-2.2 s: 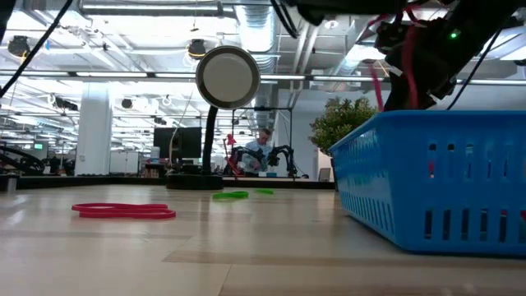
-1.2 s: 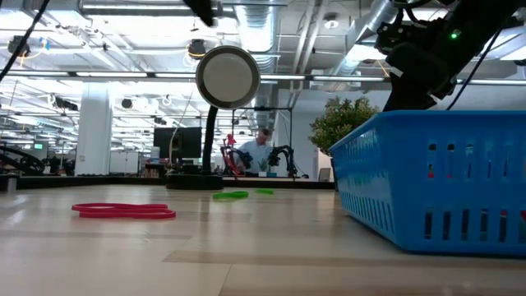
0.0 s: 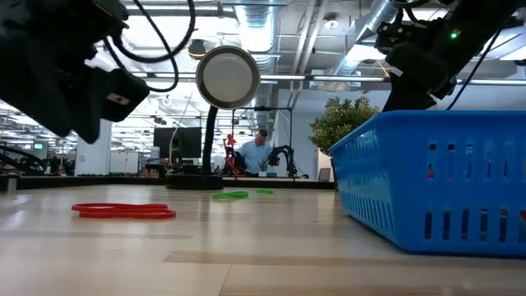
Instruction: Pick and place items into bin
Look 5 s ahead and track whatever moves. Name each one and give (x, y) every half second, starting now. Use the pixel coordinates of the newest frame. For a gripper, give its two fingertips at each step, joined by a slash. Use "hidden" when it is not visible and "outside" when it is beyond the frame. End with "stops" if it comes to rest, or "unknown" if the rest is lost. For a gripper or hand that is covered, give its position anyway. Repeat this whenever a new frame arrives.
red rubber band: (123, 210) (123, 210) (123, 210) (173, 206) hidden hidden (426, 51) (478, 146) (491, 171) stops
robot's left gripper: (99, 143)/(78, 140) (86, 181)/(59, 182) (103, 219)/(78, 224) (141, 201)/(140, 202) outside outside outside (474, 67)/(475, 64) (413, 6)/outside outside outside
robot's right gripper: (379, 127)/(383, 127) (379, 127)/(383, 127) (379, 127)/(383, 127) (379, 128)/(383, 127) (376, 126)/(380, 126) (383, 130)/(387, 129) (417, 132)/(419, 133) (423, 130)/(424, 131) (417, 125)/(419, 128) (346, 97)/(350, 102) (255, 137)/(261, 136)

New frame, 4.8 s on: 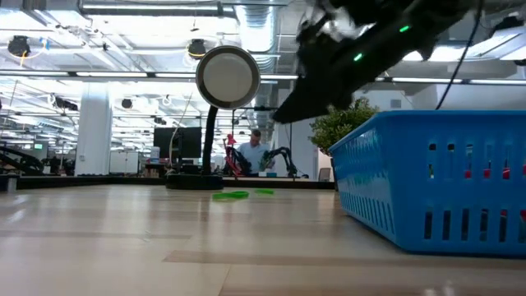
green rubber band: (264, 191) (264, 191) (264, 191) (262, 190) (261, 190) (259, 190) (257, 191) (256, 192) (256, 192) (256, 192) (256, 178)
robot's right gripper: (276, 114)/(281, 116) (248, 170)/(255, 168) (261, 177)/(268, 173) (260, 176)/(267, 174) (260, 180)/(268, 179) (259, 199)/(265, 196) (258, 193)/(258, 193) (253, 122)/(253, 122) (256, 152)/(260, 151) (249, 182)/(256, 176) (253, 193)/(260, 190)

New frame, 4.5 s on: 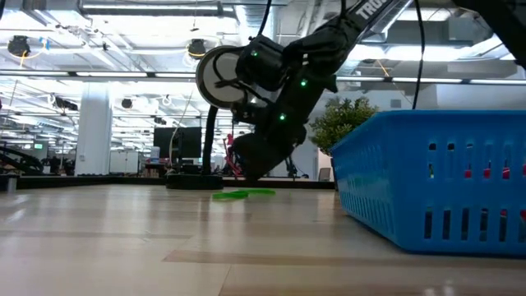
green rubber band: (256, 192) (256, 178) (255, 164) (293, 139) (389, 98) (490, 84) (468, 156) (485, 172) stops
robot's left gripper: outside outside outside outside outside outside outside outside outside outside (170, 49)/(165, 48)
robot's right gripper: (249, 182)/(256, 176) (253, 193)/(260, 190) (256, 189)/(256, 189) (252, 119)/(252, 119) (348, 37)/(348, 37) (516, 47)/(516, 47) (499, 125)/(493, 130) (454, 127)/(439, 140) (296, 135)/(296, 139) (220, 120)/(225, 124) (219, 137)/(223, 140)

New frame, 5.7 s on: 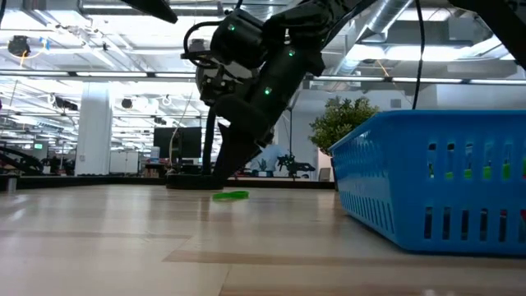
green rubber band: (230, 195) (225, 195) (221, 195) (224, 195) (228, 194) (228, 194) hidden hidden (491, 110) (493, 162) (493, 162)
robot's left gripper: (176, 22)/(172, 20) (174, 17)/(170, 15) (175, 17)/(171, 14) (174, 17)/(170, 15) (174, 18)/(170, 16) (175, 16)/(171, 14) (174, 17)/(170, 15) (177, 14)/(173, 11) (177, 13)/(173, 11) (170, 23)/(166, 20) (118, 35)/(115, 31)
robot's right gripper: (216, 179)/(220, 178) (212, 186)/(216, 185) (214, 207)/(218, 206) (220, 192)/(223, 191) (226, 194)/(229, 192) (228, 186)/(228, 186) (289, 45)/(289, 45) (445, 80)/(445, 80) (514, 74)/(502, 90) outside outside

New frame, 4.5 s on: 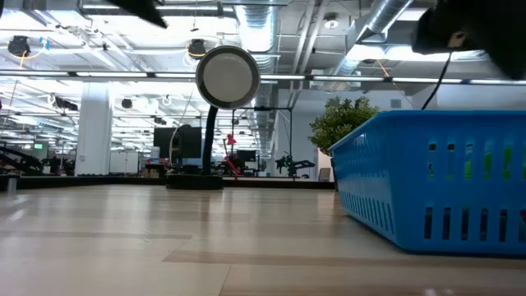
robot's left gripper: (170, 23)/(166, 20) (118, 35)/(115, 31) outside outside outside outside (133, 30)/(130, 23) (142, 60)/(140, 55) (142, 74)/(140, 70) stops
robot's right gripper: outside outside outside (419, 10)/(406, 22) (418, 19)/(408, 30) (414, 20)/(405, 31) (399, 47)/(394, 56) (396, 59)/(391, 66) stops

